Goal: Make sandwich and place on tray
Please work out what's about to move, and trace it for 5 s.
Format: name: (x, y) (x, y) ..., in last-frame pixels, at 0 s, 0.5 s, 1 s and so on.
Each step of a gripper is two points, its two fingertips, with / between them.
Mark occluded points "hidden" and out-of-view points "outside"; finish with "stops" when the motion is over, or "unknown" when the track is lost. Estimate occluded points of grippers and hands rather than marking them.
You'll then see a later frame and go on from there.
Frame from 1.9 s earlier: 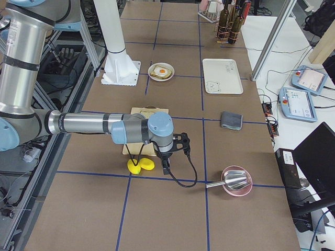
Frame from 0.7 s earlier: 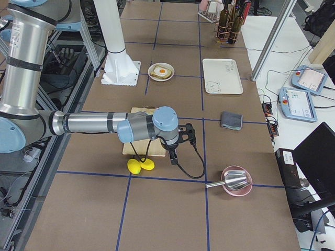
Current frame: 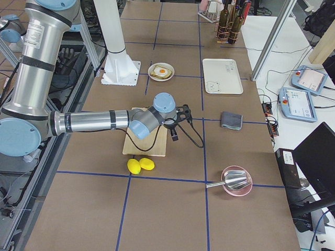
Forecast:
plain bread slice: hidden (153, 120) (153, 120) (153, 120) (153, 120) (153, 120) (154, 118) (154, 116) (154, 113) (158, 100) (161, 88)
robot's right gripper: (170, 122)/(173, 137) (161, 117)/(161, 132) (156, 117)/(155, 129) (152, 120)/(152, 127) (150, 120)/(150, 127) (149, 122)/(149, 128) (149, 125)/(149, 126) (150, 124)/(150, 125) (150, 116)/(150, 117) (152, 103)/(152, 103) (160, 87)/(160, 87)

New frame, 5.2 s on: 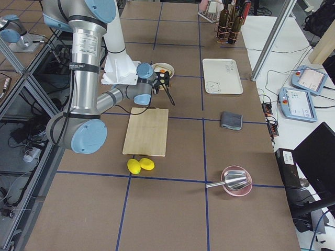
plain bread slice: (162, 83) (166, 71) (166, 67) (164, 67) (163, 68) stops
robot's left gripper: outside outside outside outside outside outside outside outside (194, 1)/(190, 4) (188, 14)/(185, 17) (175, 37)/(175, 38)
robot's right gripper: (163, 80)/(163, 81) (164, 68)/(164, 69) (160, 69)/(160, 69) (160, 70)/(160, 70) (160, 69)/(160, 72) (164, 66)/(162, 75) (173, 74)/(172, 85) (184, 96)/(187, 107) (186, 121)/(193, 133) (173, 148)/(180, 164) (167, 155)/(170, 173)

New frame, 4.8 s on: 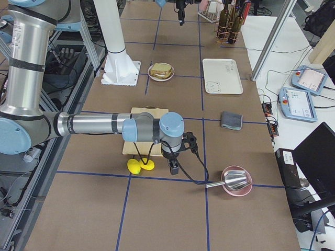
plain bread slice: (161, 68) (161, 68) (161, 68) (161, 68) (161, 68) (161, 68) (162, 67) (164, 65) (180, 58) (194, 56) (206, 59)
round white plate: (161, 72) (161, 72) (161, 72) (161, 72) (161, 72) (161, 71) (161, 71) (164, 69) (179, 62) (193, 60) (206, 63)
bread slice with fried egg: (161, 72) (161, 72) (161, 72) (161, 72) (161, 72) (161, 71) (161, 71) (164, 69) (179, 62) (193, 60) (206, 63)
robot's left gripper: (182, 27)/(180, 29) (167, 47)/(167, 49) (164, 58)/(164, 60) (163, 62)/(163, 64) (162, 64)/(162, 65) (162, 65)/(162, 65) (161, 65)/(161, 65) (164, 62)/(164, 62) (177, 55)/(177, 55) (192, 52)/(192, 52) (205, 55)/(205, 55)

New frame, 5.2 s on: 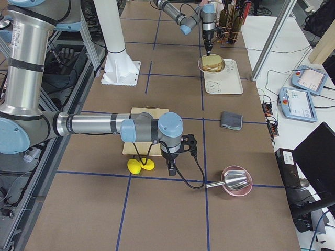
plain bread slice: (211, 61) (218, 66) (220, 68) stops
round white plate: (211, 64) (218, 70) (220, 73) stops
bread slice with fried egg: (211, 64) (218, 70) (220, 73) stops
robot's left gripper: (208, 57)/(209, 57) (214, 63)/(215, 63) (215, 65)/(216, 65) (215, 64)/(216, 66) (215, 62)/(217, 65) (213, 55)/(215, 58) (204, 44)/(204, 47) (202, 23)/(199, 26) (196, 5)/(192, 10) outside outside

